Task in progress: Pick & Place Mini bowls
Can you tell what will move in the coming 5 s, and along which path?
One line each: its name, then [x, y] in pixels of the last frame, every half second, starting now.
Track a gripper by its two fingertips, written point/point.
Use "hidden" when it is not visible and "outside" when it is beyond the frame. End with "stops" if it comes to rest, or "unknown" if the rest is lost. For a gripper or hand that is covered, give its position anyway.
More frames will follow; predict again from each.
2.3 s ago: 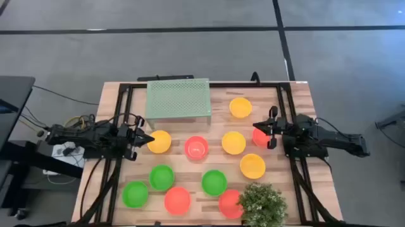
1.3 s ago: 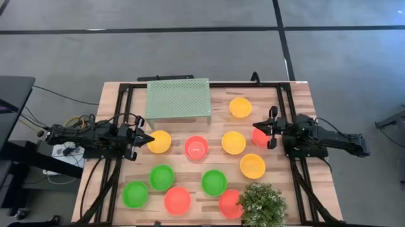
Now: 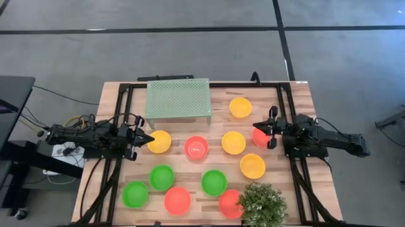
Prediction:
robot's left gripper: [155, 139]/[155, 140] [155, 139]/[155, 140] [155, 139]/[155, 140] [155, 139]/[155, 140] [155, 139]/[155, 140] [155, 139]/[155, 140] [155, 139]/[155, 140] [155, 138]/[155, 138] [156, 129]/[156, 130] [158, 126]/[158, 128] [163, 119]/[163, 121]

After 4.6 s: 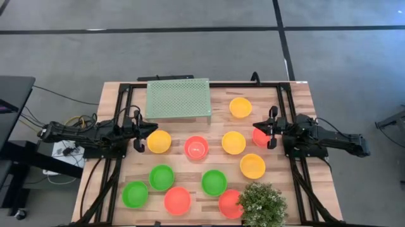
robot's left gripper: [158, 125]/[158, 127] [168, 120]/[168, 123] [174, 121]/[175, 126] [173, 120]/[174, 126] [173, 120]/[174, 126] [173, 120]/[174, 125] [173, 121]/[174, 126] [173, 131]/[173, 136] stops
robot's right gripper: [253, 125]/[253, 124] [253, 125]/[253, 124] [253, 125]/[253, 124] [253, 125]/[253, 124] [253, 125]/[253, 124] [253, 125]/[253, 124] [253, 125]/[253, 124] [253, 121]/[253, 121] [253, 121]/[253, 121] [260, 115]/[260, 114] [269, 116]/[269, 115]

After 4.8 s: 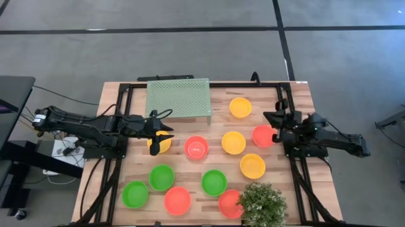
yellow mini bowl: [234, 143] [234, 143] [234, 143] [234, 143] [234, 143] [226, 136] [214, 122] [203, 97] [201, 97] [199, 97] [198, 97]
robot's right gripper: [263, 113]/[263, 113] [256, 119]/[256, 115] [232, 130]/[232, 126] [231, 132]/[232, 128] [232, 134]/[233, 131] [231, 134]/[231, 133] [213, 108]/[213, 108] [208, 85]/[209, 85] [206, 88]/[206, 88] [204, 89]/[205, 88] [203, 91]/[205, 88]

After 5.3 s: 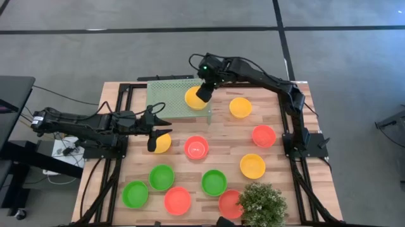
red mini bowl: [196, 148] [196, 148] [196, 148] [196, 148] [196, 148] [196, 148] [195, 147] [189, 143] [173, 113] [168, 96] [173, 96]
robot's left gripper: [172, 124]/[172, 130] [179, 144]/[178, 150] [186, 154]/[184, 161] [185, 157]/[182, 165] [191, 164]/[187, 171] [193, 156]/[190, 163] [192, 157]/[192, 158] [185, 155]/[184, 155] [173, 125]/[173, 125] [171, 108]/[171, 108] [175, 107]/[175, 108]
robot's right gripper: [203, 89]/[206, 84] [218, 100]/[220, 96] [225, 106]/[227, 103] [237, 140]/[238, 138] [231, 152]/[231, 149] stops

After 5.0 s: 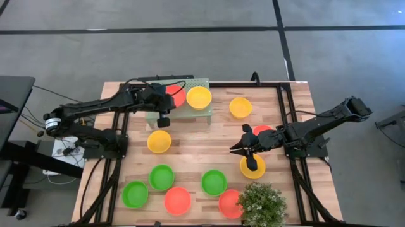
green mini bowl: [161, 177] [161, 177] [161, 177] [161, 177] [161, 177] [162, 178] [163, 177] [159, 160] [154, 139] [153, 123] [152, 107]
robot's left gripper: [175, 107]/[175, 108] [175, 106]/[175, 109] [171, 114]/[172, 120] [155, 152]/[155, 158] [165, 158]/[164, 164] [168, 163]/[167, 168] [168, 165]/[168, 166] [162, 149]/[162, 149] [149, 114]/[149, 114] [144, 96]/[144, 96] [146, 93]/[147, 94]

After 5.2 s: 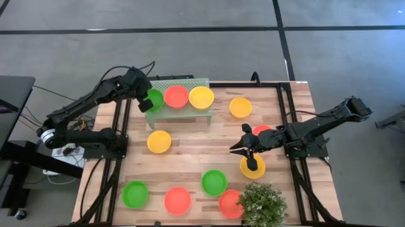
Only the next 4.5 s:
yellow mini bowl: [240, 107] [240, 107] [240, 107] [240, 107] [240, 108] [240, 109] [240, 109] [242, 109] [227, 99] [208, 92]
robot's left gripper: [145, 90]/[146, 92] [146, 88]/[148, 91] [156, 106]/[157, 110] [165, 138]/[165, 142] [177, 139]/[178, 143] stops
robot's right gripper: [230, 152]/[230, 150] [230, 152]/[229, 150] [224, 142]/[224, 140] [217, 132]/[218, 126] [229, 121]/[232, 115] [238, 115]/[242, 111] [236, 119]/[239, 115] [234, 119]/[234, 119] [226, 113]/[226, 113] [203, 108]/[203, 108]

